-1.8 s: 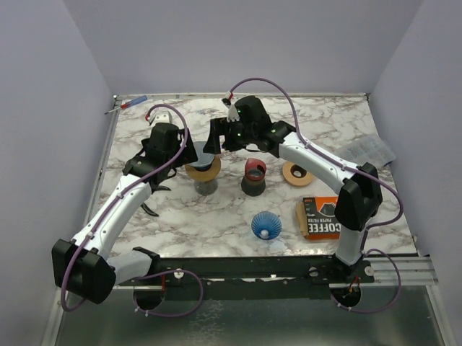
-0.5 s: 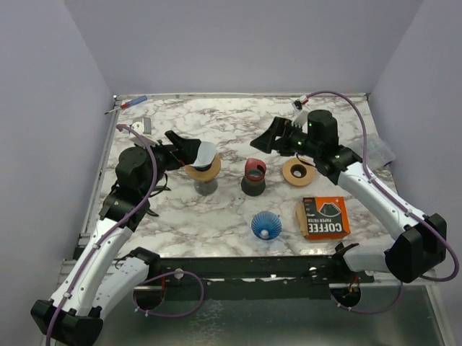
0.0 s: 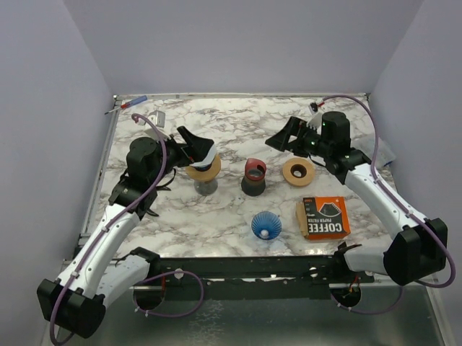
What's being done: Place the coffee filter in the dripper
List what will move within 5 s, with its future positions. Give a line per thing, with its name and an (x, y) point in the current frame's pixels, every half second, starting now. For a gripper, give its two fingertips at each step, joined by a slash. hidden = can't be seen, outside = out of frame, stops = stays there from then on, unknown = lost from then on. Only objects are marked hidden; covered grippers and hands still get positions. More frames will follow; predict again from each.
wooden ring holder: (298, 172) (298, 172) (298, 172) (298, 171) (299, 170) (300, 160) (294, 146) (277, 143) (263, 146) stops
robot's left gripper: (193, 144)/(212, 140) (206, 142)/(225, 139) (221, 146)/(242, 143) (217, 145)/(239, 141) (213, 144)/(235, 140) (213, 145)/(235, 142) (227, 148)/(248, 147) (244, 153)/(263, 152) (257, 154)/(268, 151) (255, 153)/(262, 151) (255, 153)/(256, 153)
robot's right gripper: (267, 141)/(283, 146) (290, 139)/(308, 148) (303, 158)/(322, 170) (303, 169)/(318, 178) (304, 171)/(314, 175) (306, 165)/(315, 169) (305, 147)/(314, 149) (282, 141)/(290, 142) (265, 145)/(274, 145) stops

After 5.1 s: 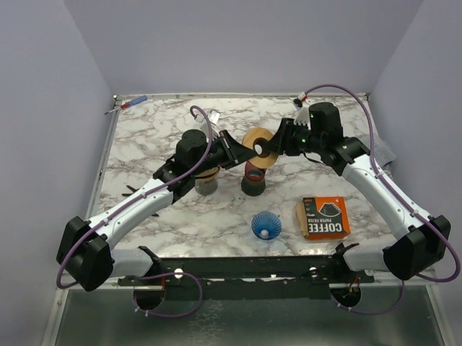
wooden ring holder: (260, 148) (248, 140) (243, 135) (246, 136) (247, 136) (246, 140) (247, 143) (246, 146) (247, 149) (249, 154) (251, 159)
robot's left gripper: (255, 152)/(256, 152) (243, 146)/(244, 145) (236, 139)/(236, 139) (239, 142)/(239, 142) (239, 142)/(240, 142) (236, 143)/(242, 143) (228, 137)/(239, 138) (191, 115)/(215, 115) (148, 131)/(175, 124) (139, 142)/(166, 133) (144, 146)/(170, 137)
robot's right gripper: (265, 146)/(274, 147) (260, 143)/(280, 145) (261, 137)/(267, 141) (260, 137)/(259, 138) (260, 138)/(260, 138) (260, 140)/(260, 140) (260, 143)/(260, 143) (259, 147)/(259, 147) (259, 147)/(260, 148) (262, 152)/(263, 153) (264, 159)/(264, 160)

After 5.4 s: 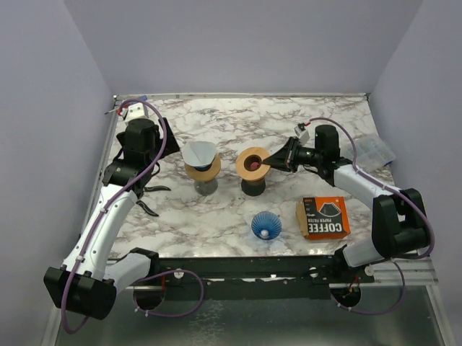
blue ribbed dripper: (266, 226) (266, 226) (266, 226) (266, 226) (266, 226) (266, 226) (266, 226) (266, 226) (267, 224) (270, 221) (268, 207)
robot's left gripper: (146, 147)/(172, 138) (148, 147)/(173, 138) (149, 147)/(175, 138) (153, 143)/(178, 135) (171, 137)/(194, 134) (219, 157)/(235, 160) (251, 200)/(270, 210) (248, 208)/(266, 218) (252, 218)/(257, 221) (260, 215)/(260, 215) (262, 201)/(262, 201)
robot's right gripper: (264, 162)/(265, 163) (266, 163)/(266, 164) (267, 165)/(270, 168) (265, 160)/(275, 169) (268, 156)/(280, 165) (268, 157)/(281, 166) (279, 159)/(290, 170) (282, 159)/(293, 170) (281, 159)/(293, 171) (282, 159)/(293, 170) (286, 151)/(298, 160)

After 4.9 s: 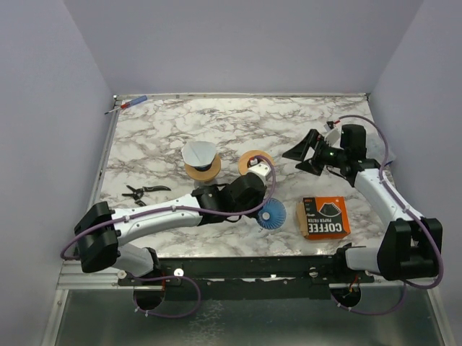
blue ribbed dripper: (271, 214) (258, 175) (254, 158) (253, 153) (260, 154) (261, 156) stops
robot's left gripper: (262, 206)/(262, 206) (250, 172)/(250, 172) (244, 154)/(244, 154) (244, 150)/(244, 150) (251, 151)/(251, 151) (252, 153)/(252, 153) (249, 153)/(249, 153) (249, 154)/(249, 154) (245, 151)/(259, 152) (245, 147)/(259, 148) (247, 146)/(253, 146)
robot's right gripper: (284, 154)/(296, 165) (289, 149)/(303, 156) (290, 150)/(304, 157) (291, 153)/(307, 161) (294, 154)/(310, 163) (295, 155)/(311, 163) (294, 155)/(311, 164) (294, 155)/(311, 164) (294, 154)/(310, 163) (291, 154)/(305, 161) (281, 152)/(290, 159)

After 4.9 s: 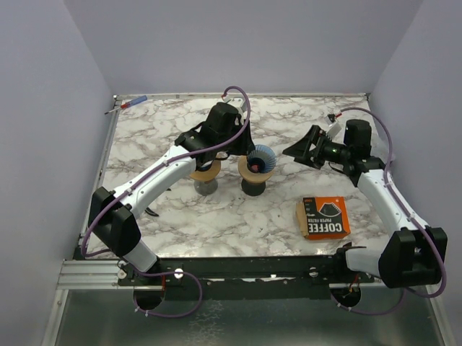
robot's left gripper: (247, 146)/(254, 147) (246, 148)/(250, 148) (243, 148)/(249, 148) (242, 148)/(247, 148) (236, 142)/(256, 146) (231, 130)/(256, 134) (236, 133)/(259, 138) (273, 163)/(295, 175) (290, 198)/(312, 214) (280, 223)/(294, 228) (287, 230)/(298, 230)
robot's right gripper: (284, 152)/(294, 159) (270, 156)/(278, 162) (268, 155)/(273, 160) (268, 156)/(270, 159) (266, 148)/(272, 152) (271, 142)/(282, 148) (279, 147)/(293, 154) (295, 157)/(308, 167) (298, 170)/(312, 181) (299, 173)/(314, 184) (299, 173)/(314, 184)

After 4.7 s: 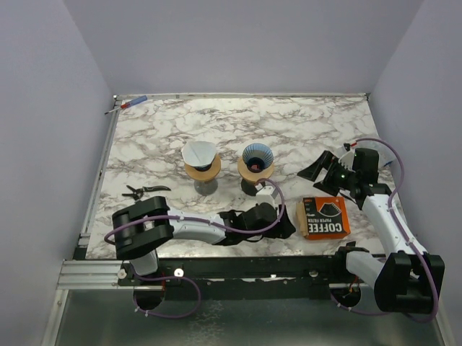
brown paper coffee filter: (311, 218) (311, 218) (311, 218) (311, 218) (311, 218) (311, 218) (310, 218) (310, 218) (310, 218) (301, 218) (292, 216)
robot's left gripper: (282, 227)/(295, 229) (292, 229)/(299, 228) (297, 228)/(302, 228) (300, 228)/(303, 228) (302, 228)/(302, 228) (294, 230)/(294, 230) (287, 228)/(299, 229) (293, 228)/(300, 228) (298, 228)/(298, 228) (292, 225)/(292, 225) (275, 210)/(275, 210)

